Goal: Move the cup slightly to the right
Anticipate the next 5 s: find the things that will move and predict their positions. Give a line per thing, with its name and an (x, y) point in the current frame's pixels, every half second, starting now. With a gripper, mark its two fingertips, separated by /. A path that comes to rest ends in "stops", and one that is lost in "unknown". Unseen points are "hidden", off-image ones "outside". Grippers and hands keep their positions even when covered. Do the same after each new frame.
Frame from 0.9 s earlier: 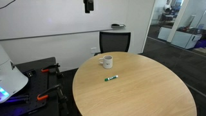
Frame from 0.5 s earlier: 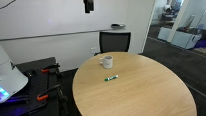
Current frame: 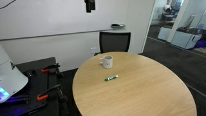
gripper: (93, 10)/(89, 13) (107, 13)/(100, 13) (111, 26)/(103, 24) (111, 39)/(104, 36) (110, 48)/(103, 44) (112, 55)/(105, 51) (113, 56)/(106, 52) (113, 57)/(106, 53) (113, 58)/(106, 54) (114, 60)/(107, 56) (115, 62)/(109, 58)

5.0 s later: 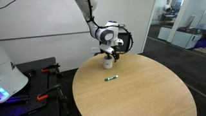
white mug: (108, 62) (109, 62) (109, 61) (115, 64) (120, 67) (127, 71) (132, 76) (134, 77) stops
gripper: (115, 62)/(109, 58) (115, 61)/(112, 60) (114, 61)/(113, 61) (119, 63)/(118, 63) (125, 67)/(124, 67) (131, 72)/(131, 72) (136, 78)/(135, 77) (139, 80)/(137, 78) (143, 75)/(138, 69) (138, 63)/(132, 57) (120, 54)/(114, 49)

